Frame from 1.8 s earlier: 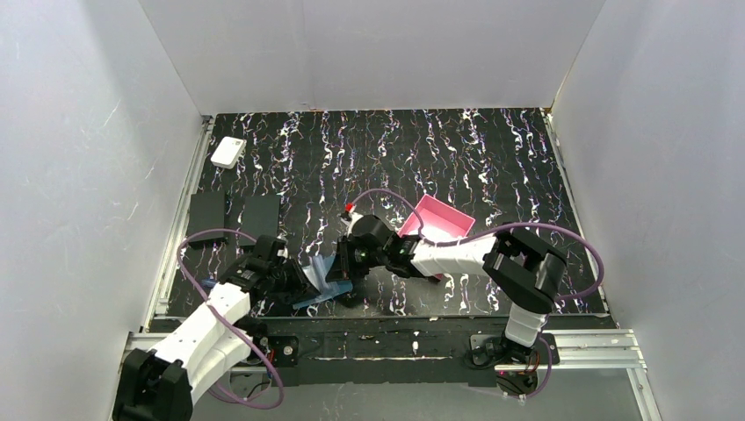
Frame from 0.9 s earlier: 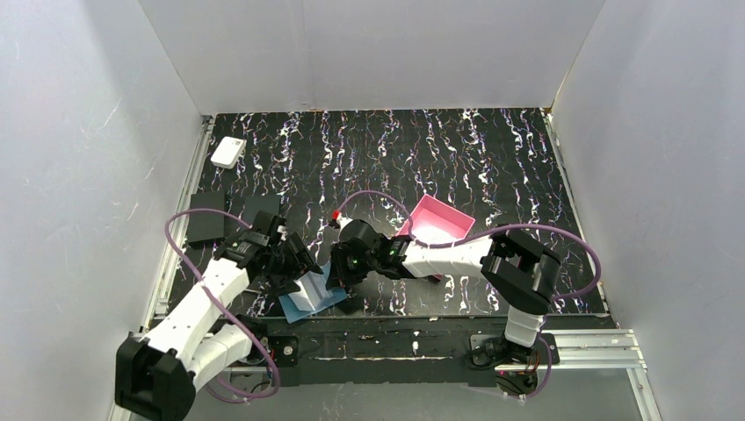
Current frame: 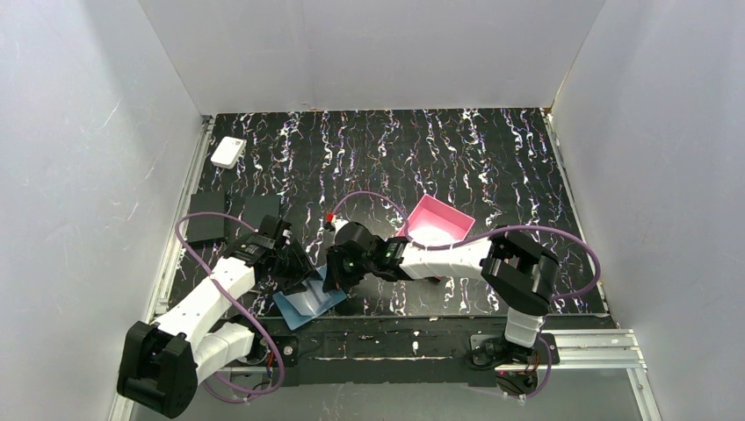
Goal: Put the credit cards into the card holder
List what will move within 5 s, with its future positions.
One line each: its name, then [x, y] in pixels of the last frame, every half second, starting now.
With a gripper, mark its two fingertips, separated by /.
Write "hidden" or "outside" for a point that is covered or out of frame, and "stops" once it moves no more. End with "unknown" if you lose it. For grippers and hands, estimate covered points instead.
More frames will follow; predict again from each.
blue card holder: [310, 297] [321, 291] stops
robot's left gripper: [308, 287]/[320, 279] [313, 283]/[317, 281] [313, 282]/[317, 280] [314, 282]/[317, 280] [314, 282]/[317, 280] [314, 281]/[317, 279] [312, 283]/[318, 280] [312, 284]/[318, 281] [298, 286]/[325, 274] [296, 276]/[315, 267] [317, 282]/[324, 278]
robot's right gripper: [324, 288]/[325, 288] [320, 286]/[333, 282] [322, 286]/[337, 277] [332, 310]/[343, 283] [329, 309]/[338, 281] [328, 300]/[339, 275] [329, 298]/[340, 275] [329, 296]/[340, 273] [329, 289]/[342, 269] [338, 288]/[355, 271] [346, 280]/[363, 269]

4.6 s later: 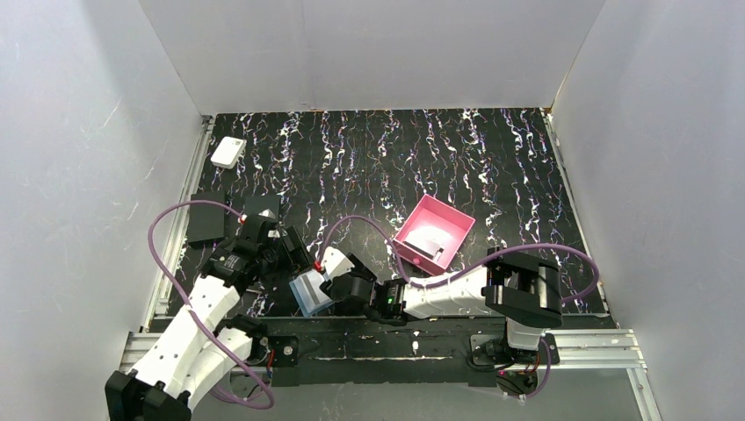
robot's left gripper: [292, 276]/[316, 265] [316, 282]/[324, 277] [317, 286]/[322, 282] [313, 286]/[323, 281] [317, 264]/[333, 255] [330, 256]/[352, 243] [331, 245]/[354, 231] [335, 219]/[359, 203] stops
robot's right gripper: [337, 288]/[353, 270] [346, 281]/[363, 270] [334, 279]/[351, 268] [325, 269]/[341, 260] [383, 221]/[412, 207] [400, 241]/[424, 225] [399, 238]/[422, 221] [417, 232]/[436, 222] [414, 243]/[434, 233] [414, 246]/[433, 236] [415, 250]/[434, 240]

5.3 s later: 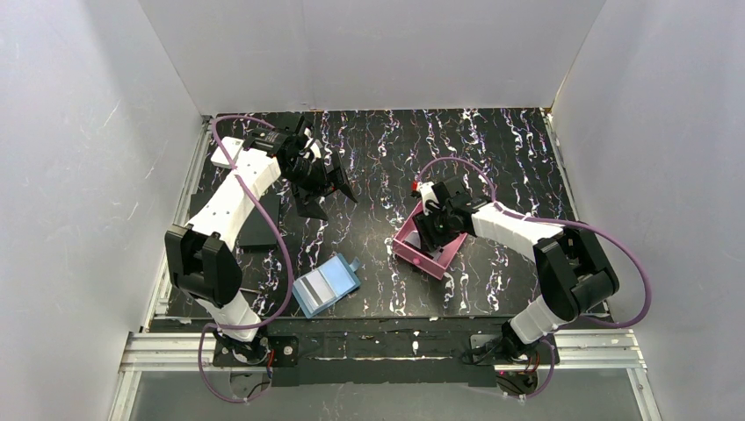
white credit card with black stripe: [423, 241] [423, 240] [425, 239] [426, 234] [427, 230] [431, 218] [434, 203] [439, 200] [428, 182] [418, 165] [411, 159]
robot's left gripper: [330, 217]/[356, 202] [330, 217]/[356, 202] [330, 217]/[356, 202] [329, 218]/[356, 203] [329, 219]/[356, 204] [338, 216]/[362, 199] [356, 205]/[373, 188] [398, 201]/[410, 189] [408, 189]/[417, 178] [413, 182]/[414, 180] [404, 176]/[404, 176]
robot's right gripper: [422, 249]/[435, 242] [425, 247]/[432, 244] [425, 244]/[426, 244] [425, 241]/[425, 241] [432, 231]/[432, 231] [441, 208]/[441, 208] [442, 202]/[442, 202] [446, 199]/[446, 199] [437, 180]/[437, 180] [429, 166]/[429, 166] [420, 162]/[421, 164]

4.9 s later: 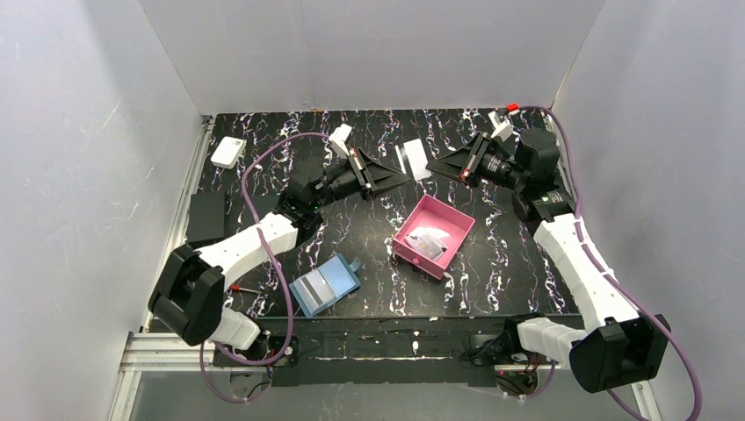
white credit card with black stripe: [413, 160] [407, 155] [399, 186] [349, 268] [338, 278] [340, 282] [335, 280] [330, 278] [326, 276] stops
robot's left gripper: [408, 178]/[408, 178] [403, 175]/[403, 175] [355, 236]/[363, 230] [315, 286]/[316, 286] [313, 296]/[313, 296] stops
robot's right gripper: [427, 164]/[427, 164] [415, 164]/[415, 164] [398, 202]/[398, 202] [357, 272]/[357, 272] [347, 279]/[347, 279] [349, 285]/[349, 285] [345, 287]/[345, 287] [333, 284]/[333, 284] [331, 284]/[334, 284] [334, 279]/[344, 272] [327, 277]/[336, 271]

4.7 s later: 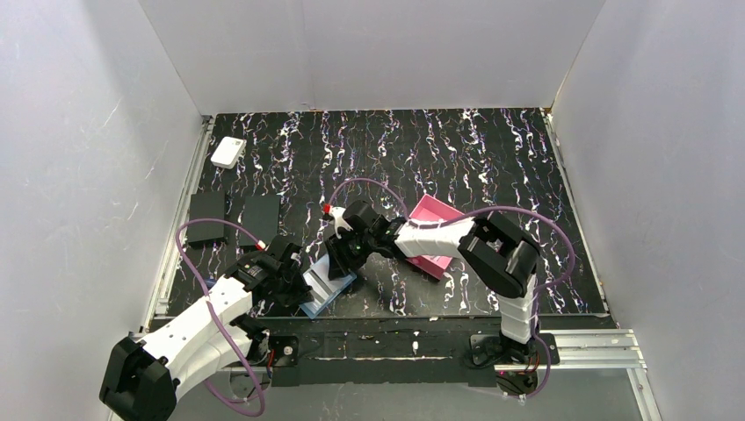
blue card holder: [325, 285] [325, 286] [325, 287] [322, 288] [326, 284] [376, 247] [376, 232] [372, 229] [370, 226] [368, 223] [359, 231]
robot's left gripper: [313, 299]/[313, 299] [312, 300]/[314, 298] [301, 307]/[301, 307] [300, 313]/[300, 313] [299, 312]/[299, 312] [292, 306]/[305, 299] [320, 275]/[339, 270] [312, 265]/[334, 260] [268, 279]/[293, 270] [256, 285]/[282, 275] [242, 278]/[269, 267]
robot's right gripper: [328, 278]/[338, 270] [323, 276]/[326, 274] [322, 278]/[325, 276] [317, 285]/[319, 283] [314, 288]/[321, 284] [351, 238]/[371, 226] [363, 229]/[387, 220] [354, 227]/[383, 218] [344, 237]/[359, 217] [356, 224]/[356, 224] [321, 227]/[321, 227]

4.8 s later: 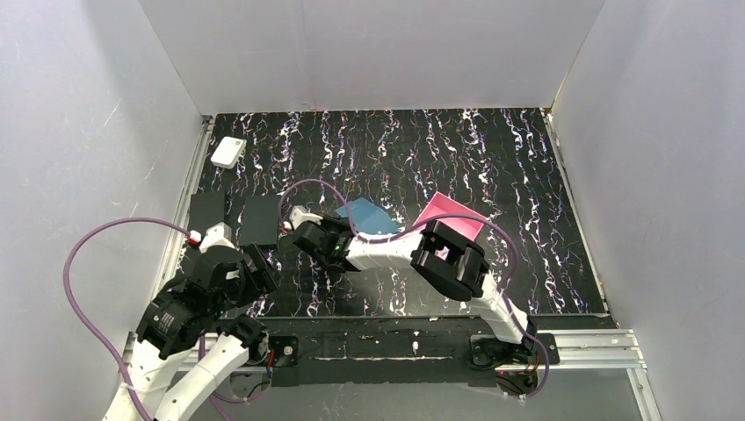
blue card holder: [367, 221] [344, 249] [324, 276] [331, 276] [334, 276] [326, 274] stops
robot's left gripper: [254, 284]/[280, 274] [239, 278]/[266, 267] [252, 281]/[278, 270] [280, 279]/[306, 270] [300, 299]/[319, 289] [296, 287]/[316, 277] [280, 280]/[308, 267] [303, 264]/[332, 252] [311, 221]/[339, 207] [322, 217]/[349, 206] [327, 219]/[352, 209]
robot's right gripper: [347, 219]/[347, 219] [306, 235]/[306, 235] [329, 257]/[338, 257] [357, 268]/[377, 256] [351, 294]/[361, 279] [342, 315]/[351, 297] [328, 297]/[345, 278] [407, 219]/[440, 211] [429, 234]/[449, 227] [426, 244]/[443, 236] [425, 249]/[442, 241]

